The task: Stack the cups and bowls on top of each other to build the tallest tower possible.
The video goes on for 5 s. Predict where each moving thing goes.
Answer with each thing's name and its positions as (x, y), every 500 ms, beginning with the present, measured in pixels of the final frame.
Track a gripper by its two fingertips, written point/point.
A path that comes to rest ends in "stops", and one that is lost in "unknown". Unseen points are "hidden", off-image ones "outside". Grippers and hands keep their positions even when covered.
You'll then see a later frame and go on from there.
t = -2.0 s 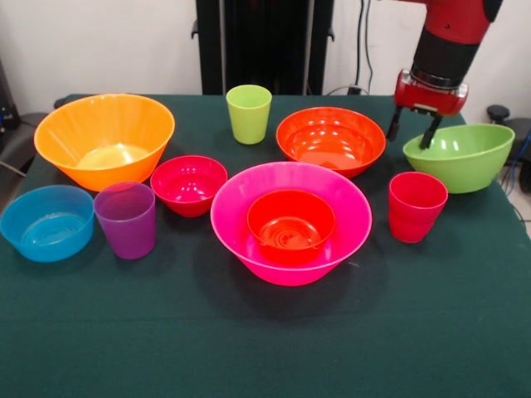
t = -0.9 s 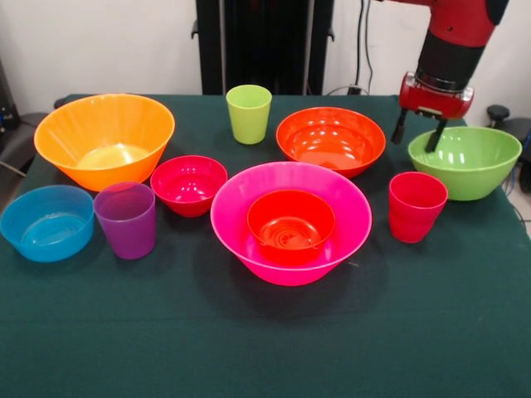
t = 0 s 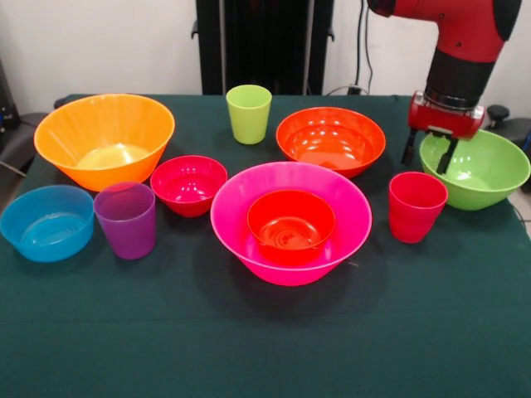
light green bowl: (475, 168) (480, 173) (491, 180) (497, 180) (494, 147) (467, 89) (423, 53) (377, 72) (358, 104) (359, 125) (360, 140)
gripper: (438, 173)/(412, 166) (440, 184)/(424, 180) (451, 187)/(440, 184) (456, 187)/(447, 185) (455, 154)/(455, 154) (415, 92)/(415, 92) (374, 36)/(374, 36) (328, 63)/(328, 63) (307, 104)/(307, 104) (309, 127)/(309, 127) (306, 142)/(306, 142)

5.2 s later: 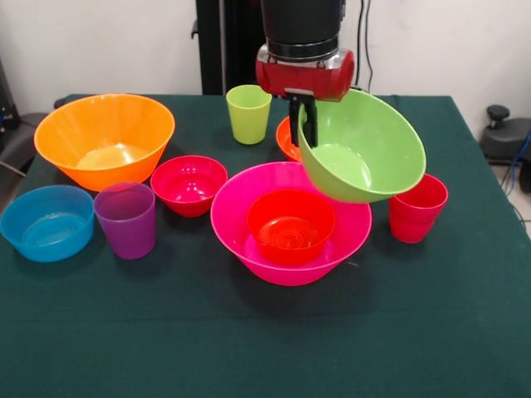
light green bowl: (361, 146) (357, 165) (344, 172) (336, 172) (323, 173) (318, 176) (313, 187) (309, 193) (305, 195) (296, 199) (288, 201)
gripper: (306, 145)/(306, 145) (301, 165)/(301, 165) (292, 173)/(292, 173) (284, 174)/(284, 174) (272, 174)/(272, 174) (268, 177)/(268, 177) (266, 184)/(266, 184) (263, 190)/(263, 190) (261, 194)/(261, 194) (249, 202)/(249, 202) (247, 210)/(246, 210)

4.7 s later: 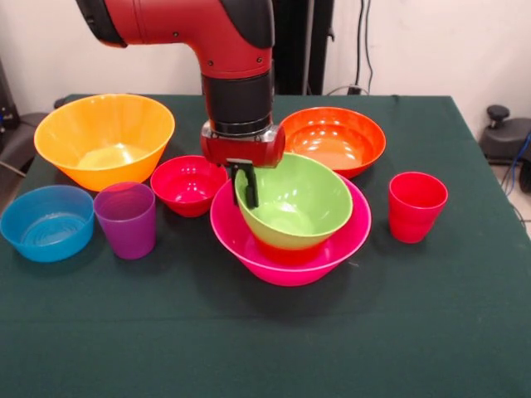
light green bowl: (293, 201) (285, 201) (280, 201) stops
large pink bowl: (290, 223) (278, 221) (270, 219) stops
translucent red bowl: (291, 227) (283, 225) (278, 224) stops
gripper: (248, 207)/(248, 207) (257, 214)/(239, 212) (266, 220)/(239, 218) (265, 220)/(238, 219) (259, 209)/(231, 207) (246, 189)/(216, 186) (244, 180)/(214, 177) (232, 170)/(202, 167) (206, 149)/(177, 145) (211, 155)/(182, 151) (219, 159)/(190, 156)

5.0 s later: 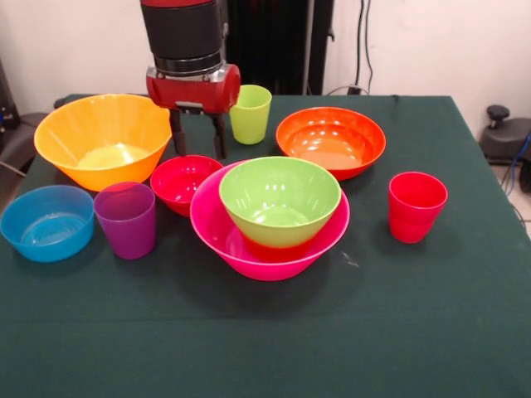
light green cup: (249, 114) (249, 114) (249, 114) (249, 114) (249, 114) (249, 114) (249, 114) (249, 114) (249, 114) (245, 112) (234, 111)
gripper: (219, 159)/(190, 156) (209, 148)/(179, 144) (212, 130)/(180, 126) (244, 129)/(211, 126) (304, 122)/(273, 120) (326, 114)/(297, 113) (311, 111)/(284, 108) (302, 118)/(276, 115) (308, 119)/(284, 114) (299, 119)/(276, 113) (289, 123)/(267, 117)

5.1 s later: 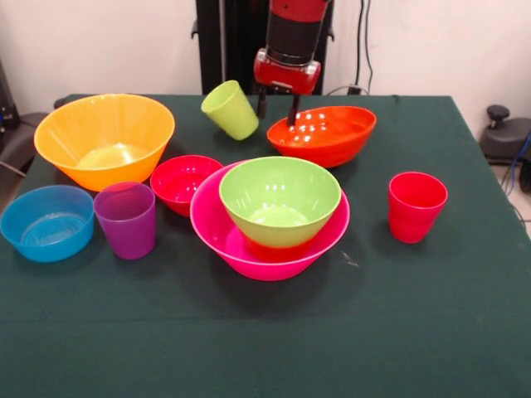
light green cup: (230, 110) (206, 120) (203, 123) stops
shallow red-orange bowl: (322, 136) (309, 125) (313, 131) (324, 146) (324, 146) (324, 145) (316, 137) (317, 125) (318, 133) (326, 148) (338, 155)
gripper: (289, 124)/(267, 118) (293, 128)/(271, 122) (294, 129)/(272, 123) (294, 125)/(271, 119) (292, 124)/(269, 117) (294, 127)/(272, 121) (297, 137)/(276, 131) (297, 140)/(276, 134) (297, 140)/(276, 134) (300, 145)/(278, 140) (309, 149)/(286, 145)

